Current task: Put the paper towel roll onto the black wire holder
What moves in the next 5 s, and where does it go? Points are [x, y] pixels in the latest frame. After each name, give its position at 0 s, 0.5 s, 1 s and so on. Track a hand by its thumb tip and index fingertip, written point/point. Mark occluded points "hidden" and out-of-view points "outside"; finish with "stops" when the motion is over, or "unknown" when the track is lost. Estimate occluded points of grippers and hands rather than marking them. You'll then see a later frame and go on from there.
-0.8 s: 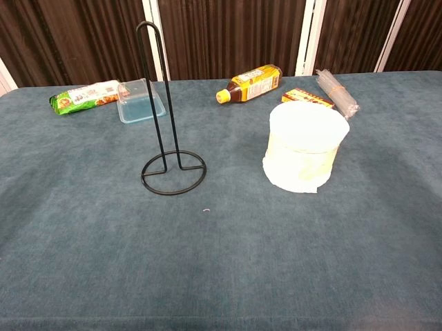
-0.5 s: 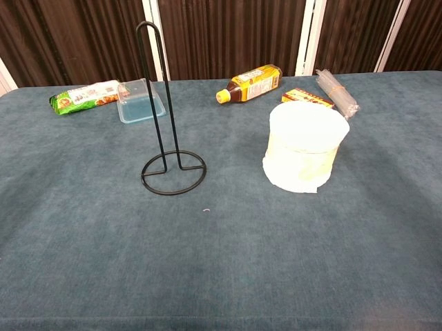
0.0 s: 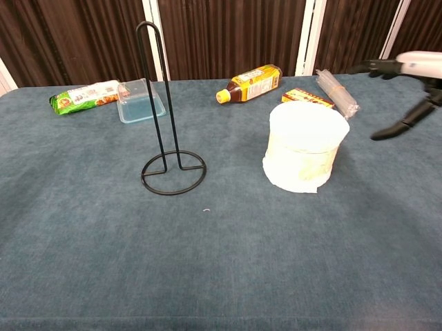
white paper towel roll: [304, 146] [304, 146] [302, 145] [298, 132] [282, 50] [186, 11] [151, 5] [141, 14] [146, 46] [156, 102] [167, 143]
right robot hand: [372, 137]/[347, 71] [331, 145]/[311, 91] [317, 150]/[298, 98] [310, 128]/[300, 88] [302, 43]/[294, 0] outside outside outside outside [194, 19]/[180, 0] [322, 68]/[304, 14]

